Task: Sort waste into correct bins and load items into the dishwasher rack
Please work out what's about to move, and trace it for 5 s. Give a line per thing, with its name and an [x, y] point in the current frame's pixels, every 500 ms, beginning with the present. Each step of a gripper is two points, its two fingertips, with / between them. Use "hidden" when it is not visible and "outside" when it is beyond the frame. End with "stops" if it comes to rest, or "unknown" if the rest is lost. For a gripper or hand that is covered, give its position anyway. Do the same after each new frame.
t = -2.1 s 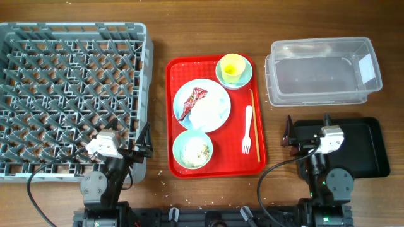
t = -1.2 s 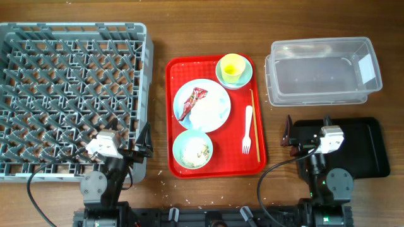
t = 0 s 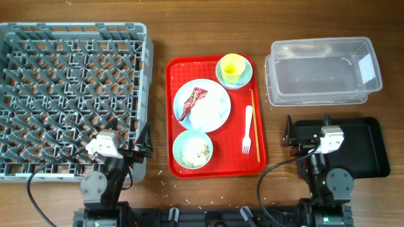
robot's left gripper: [117, 119]/[147, 122] [117, 119]/[147, 122] [117, 119]/[147, 122] [143, 120]/[164, 133] [139, 120]/[165, 128] [153, 111]/[175, 113] [181, 131]/[212, 138] [154, 132]/[189, 139] [139, 147]/[174, 155] [137, 136]/[169, 137] [114, 140]/[146, 139]

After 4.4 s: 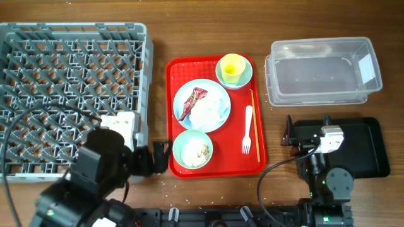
robot's left gripper: [137, 141]/[171, 144] [118, 142]/[148, 138] [115, 123]/[147, 125] [117, 118]/[149, 123] [108, 119]/[141, 120] stops
robot's right gripper: [288, 116]/[323, 114] [288, 116]/[323, 114] [288, 116]/[323, 114] [288, 116]/[323, 114] [288, 116]/[323, 114] [288, 116]/[323, 114] [288, 116]/[323, 114] [288, 126]/[273, 124] [275, 128]/[274, 129] [271, 113]/[289, 122] [212, 100]/[241, 107]

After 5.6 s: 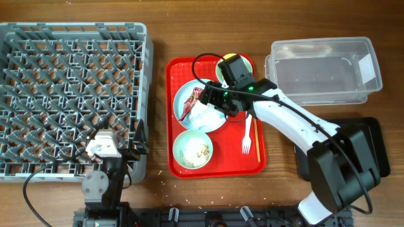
crumpled white napkin: [203, 115] [212, 106] [239, 79] [291, 67] stops
crumpled white napkin: [211, 105] [211, 105] [211, 105] [211, 105] [211, 105] hidden hidden hidden [311, 80] stops
red snack wrapper: [192, 102] [192, 102] [193, 102] [193, 102] [193, 102] [193, 103] [204, 108] [205, 108] [205, 108] [208, 111] [234, 108]
robot's right gripper: [200, 98]/[216, 106] [209, 104]/[210, 105] [251, 71]/[251, 71] [298, 40]/[317, 48] [213, 93]/[232, 96] [204, 106]/[212, 106] [261, 64]/[261, 64] [277, 53]/[304, 68] [190, 105]/[218, 102] [199, 110]/[216, 107] [227, 78]/[227, 78]

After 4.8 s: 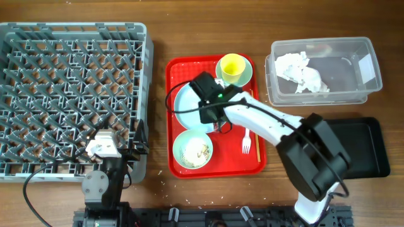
red snack wrapper: [213, 115] [264, 98] [315, 80] [326, 77] stops
robot's left gripper: [107, 120]/[140, 120] [107, 120]/[140, 120] [107, 120]/[140, 120] [107, 120]/[140, 120] [120, 118]/[151, 123] [147, 118]/[169, 139] [151, 91]/[176, 87] [204, 107]/[235, 114] [206, 119]/[226, 127] [198, 153]/[223, 157] [155, 121]/[188, 115]
robot's right gripper: [213, 113]/[213, 113] [311, 54]/[315, 57] [295, 50]/[319, 67] [319, 102]/[350, 126] stops

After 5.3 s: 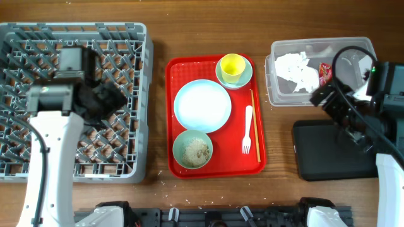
pale green bowl: [193, 149] [193, 149] [196, 150] [200, 150] [237, 136] [308, 115] [343, 125] [344, 127] [344, 129] [321, 123] [251, 133]
rice and food scraps: [195, 153] [195, 153] [198, 152] [202, 152] [238, 139] [311, 121] [347, 131] [344, 139] [341, 146] stops
robot's right gripper: [309, 92]/[335, 117] [174, 173]/[200, 156] [169, 164]/[184, 152] [181, 165]/[184, 162] [201, 147]/[201, 146] [325, 96]/[325, 96] [340, 111]/[340, 111] [356, 123]/[356, 123] [360, 121]/[360, 121] [351, 115]/[351, 116] [236, 130]/[236, 130]

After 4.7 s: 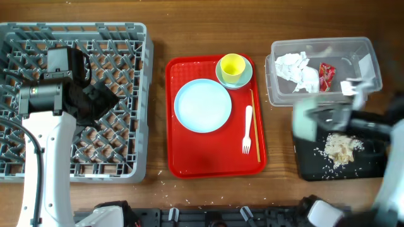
pale green bowl: [306, 119] [215, 143] [202, 150] [193, 156] [191, 159] [189, 163] [138, 107] [127, 70] [116, 33] hidden hidden
robot's left gripper: [81, 128]/[109, 103] [81, 128]/[109, 103] [81, 128]/[109, 103] [119, 125]/[144, 100] [211, 159]/[230, 159] [208, 161]/[208, 161] [142, 97]/[142, 97] [103, 39]/[104, 38] [103, 52]/[110, 44] outside/[161, 4] [124, 38]/[142, 39]
robot's right gripper: [305, 114]/[305, 114] [202, 139]/[203, 139] [184, 147]/[216, 143] [276, 96]/[309, 112] stops

